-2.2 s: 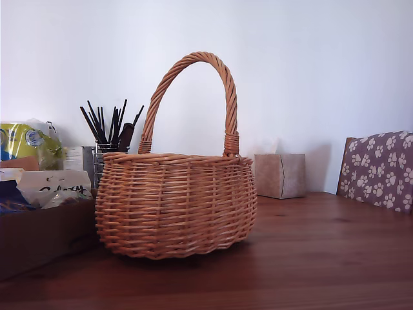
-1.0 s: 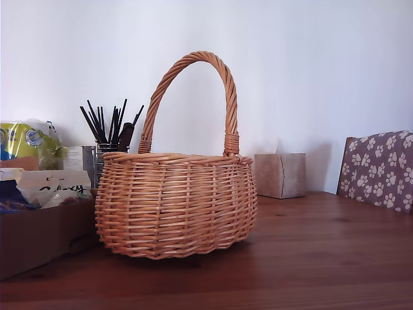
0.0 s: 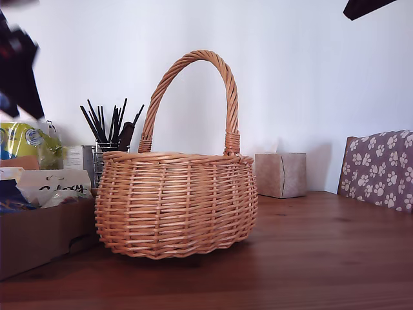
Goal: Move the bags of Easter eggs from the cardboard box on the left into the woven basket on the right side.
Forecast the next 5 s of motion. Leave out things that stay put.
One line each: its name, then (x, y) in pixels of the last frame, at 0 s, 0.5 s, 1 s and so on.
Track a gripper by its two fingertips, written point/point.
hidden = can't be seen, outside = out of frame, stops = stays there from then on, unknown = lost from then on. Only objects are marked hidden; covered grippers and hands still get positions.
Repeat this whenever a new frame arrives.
white Galaxy egg bag: (56, 198) (56, 198) (56, 198) (56, 197) (61, 175) (67, 100) (71, 32) (113, 61) (151, 122) (161, 166) hidden
left gripper: (15, 116)/(41, 118) (37, 157)/(69, 161) (31, 188)/(75, 193) (38, 202)/(80, 204) (72, 181)/(78, 183) (74, 102)/(80, 103) (79, 36)/(84, 37) (121, 67)/(127, 67) (160, 135)/(166, 134) (157, 167)/(184, 157) (169, 134)/(190, 126)
right gripper: (344, 13)/(351, 19) (336, 14)/(343, 21) (333, 16)/(340, 23) stops

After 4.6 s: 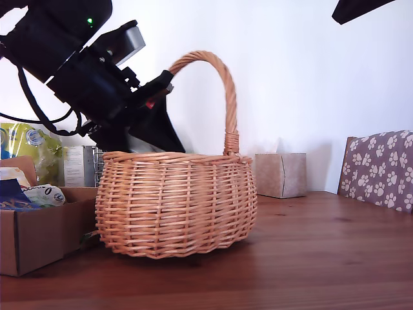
blue and green mini eggs bag: (15, 207) (15, 207) (15, 207) (15, 207) (16, 207) (18, 208) (20, 209) (22, 210) (25, 212) (27, 210) (33, 176)
left gripper: (155, 172)/(187, 159) (173, 124)/(190, 118) (83, 100)/(94, 95) (9, 93)/(15, 90) (2, 148)/(10, 146) (2, 169)/(15, 167) (1, 190)/(21, 188) (2, 210)/(26, 208) (11, 226)/(32, 223) (20, 231)/(34, 229) (27, 191)/(35, 191)
right gripper: (332, 17)/(341, 24) (332, 17)/(341, 25) (333, 18)/(341, 25) (334, 18)/(342, 25) (332, 17)/(341, 24) (323, 11)/(330, 17) (313, 5)/(320, 10) (305, 0)/(312, 5) (306, 0)/(313, 6) (307, 0)/(314, 6) (303, 0)/(310, 4)

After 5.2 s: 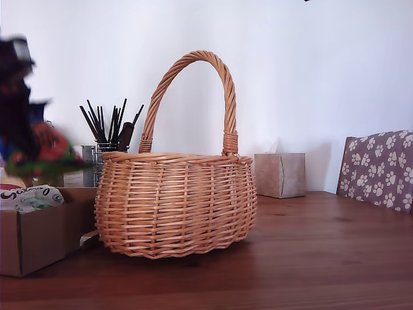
blue and green mini eggs bag: (36, 146) (34, 111) (83, 79) (131, 107) (172, 134) (179, 156) (185, 173) (190, 170) stops
left gripper: (29, 158)/(36, 158) (23, 121)/(28, 121) (84, 87)/(90, 86) (135, 115)/(142, 114) (176, 138)/(184, 136) (173, 145)/(188, 139) (163, 138)/(182, 130) (119, 74)/(128, 71) (42, 66)/(48, 64) (8, 90)/(20, 88) (12, 151)/(38, 151)

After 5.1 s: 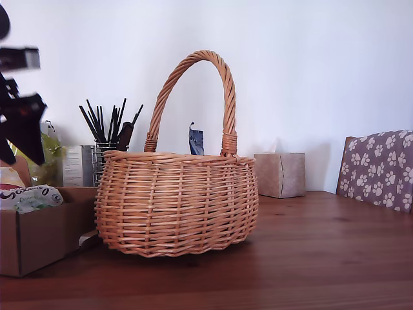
blue and green mini eggs bag: (191, 169) (191, 169) (191, 169) (196, 169) (201, 168) (203, 168) (203, 168) (203, 168) (203, 168) (203, 168) (206, 169)
white Galaxy egg bag: (32, 206) (32, 206) (35, 209) (41, 209) (47, 210) (52, 198) (56, 178) (62, 149) (74, 107) (123, 67) (148, 107)
red Maltesers bag: (13, 190) (13, 190) (14, 192) (14, 197) (15, 202) (17, 204) (20, 204) stops
woven basket: (177, 186) (177, 186) (177, 186) (181, 186) (186, 187) stops
left gripper: (12, 163)/(42, 164) (11, 183)/(41, 187) (10, 207)/(46, 207) (35, 210)/(59, 210) (60, 214)/(72, 214) (72, 201)/(79, 201) (75, 177)/(81, 178) (78, 144)/(84, 145) (83, 97)/(89, 98) (131, 55)/(137, 54) (158, 98)/(164, 98)

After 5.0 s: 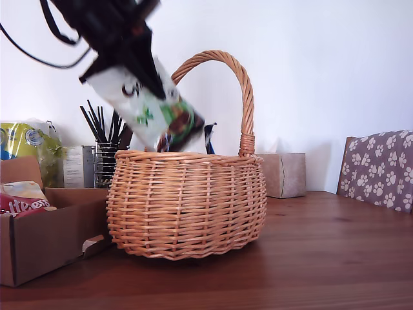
blue and green mini eggs bag: (206, 169) (203, 168) (200, 168) (196, 168) stops
white Galaxy egg bag: (148, 107) (142, 119) (147, 138) (155, 163) stops
left gripper: (158, 98)/(164, 98) (149, 116)/(157, 115) (143, 120)/(156, 116) (133, 114)/(145, 111) (101, 76)/(107, 74) (51, 67)/(56, 65) (26, 102)/(39, 103) (21, 147)/(46, 153) (17, 188)/(51, 197) (14, 212)/(47, 219) (12, 231)/(46, 236)

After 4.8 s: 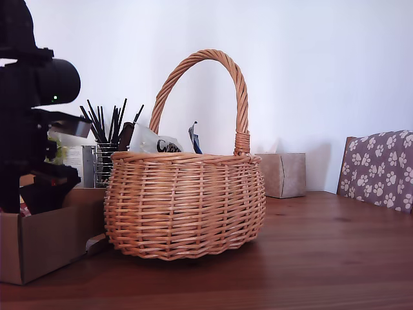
blue and green mini eggs bag: (196, 168) (196, 168) (196, 168) (196, 168) (196, 168) (196, 168) (216, 168) (228, 168) (226, 168) stops
white Galaxy egg bag: (155, 163) (155, 163) (155, 163) (155, 163) (155, 163) (156, 163) hidden hidden hidden (149, 173) (149, 173)
red Maltesers bag: (24, 209) (25, 213) (29, 216) (40, 190) (58, 110) (155, 84) (181, 140) (197, 174) (197, 175) stops
woven basket: (185, 187) (185, 187) (185, 187) (185, 187) (185, 187) (185, 187) (184, 187) (183, 187) (180, 187) (177, 187) (176, 187)
left gripper: (12, 226)/(45, 232) (13, 238)/(46, 242) (30, 238)/(39, 240) (40, 194)/(48, 196) (66, 106)/(73, 108) (164, 78)/(171, 77) (176, 142)/(189, 137) (172, 159)/(187, 153) (145, 108)/(156, 103) (117, 57)/(125, 54) outside

